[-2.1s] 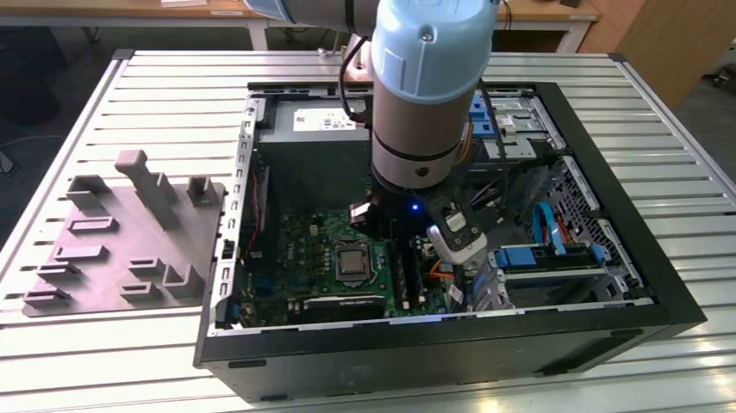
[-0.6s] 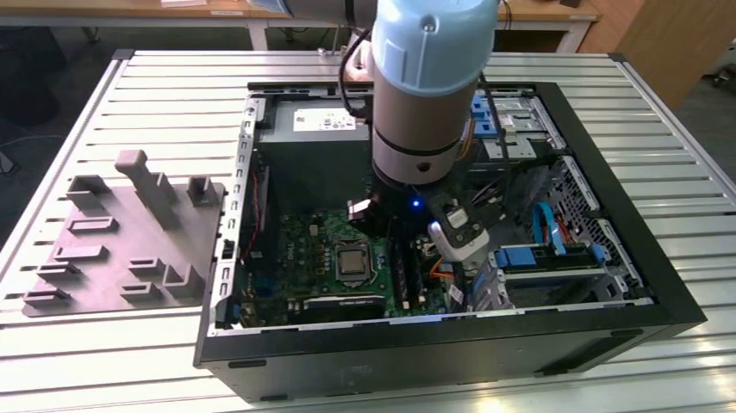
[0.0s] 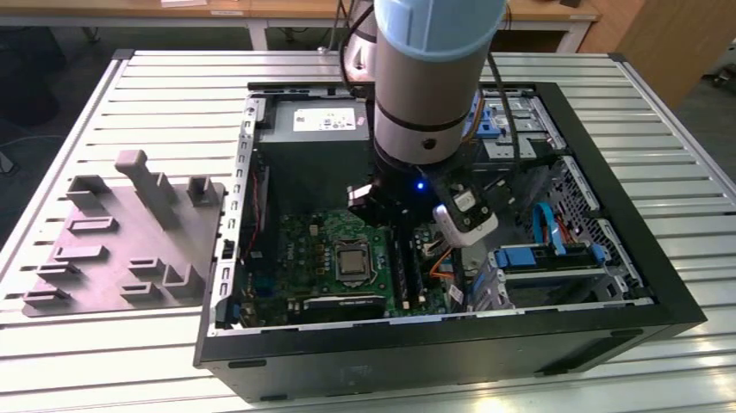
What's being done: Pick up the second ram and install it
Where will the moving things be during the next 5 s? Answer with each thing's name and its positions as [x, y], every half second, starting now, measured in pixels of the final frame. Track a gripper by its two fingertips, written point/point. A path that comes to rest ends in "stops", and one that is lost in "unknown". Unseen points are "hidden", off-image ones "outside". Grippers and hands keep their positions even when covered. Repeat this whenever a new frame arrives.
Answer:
gripper: [411, 241]/[399, 242] [412, 237]/[400, 238] [412, 238]/[400, 239] [412, 238]/[400, 239] [409, 238]/[403, 239] [406, 238]/[406, 238] [406, 238]/[406, 238] [405, 236]/[405, 236] [404, 231]/[404, 231] stops

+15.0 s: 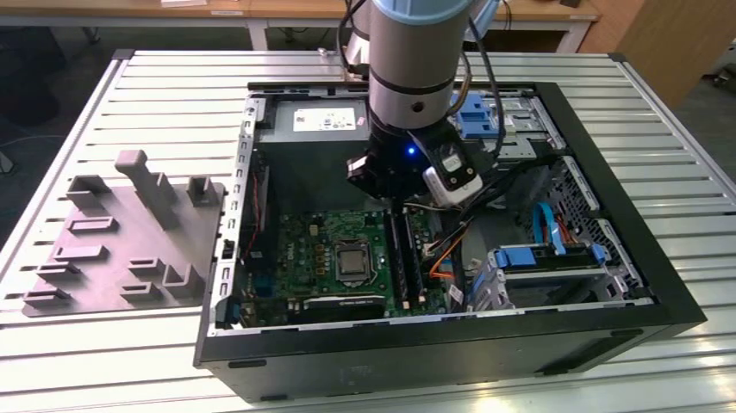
gripper: [400, 214]/[400, 214] [400, 213]/[400, 213] [401, 217]/[401, 217] [402, 223]/[402, 223] [403, 231]/[403, 231] [405, 239]/[405, 239] [406, 245]/[405, 245] [407, 255]/[407, 255] [408, 258]/[408, 258] [408, 262]/[408, 262] [408, 264]/[408, 264]

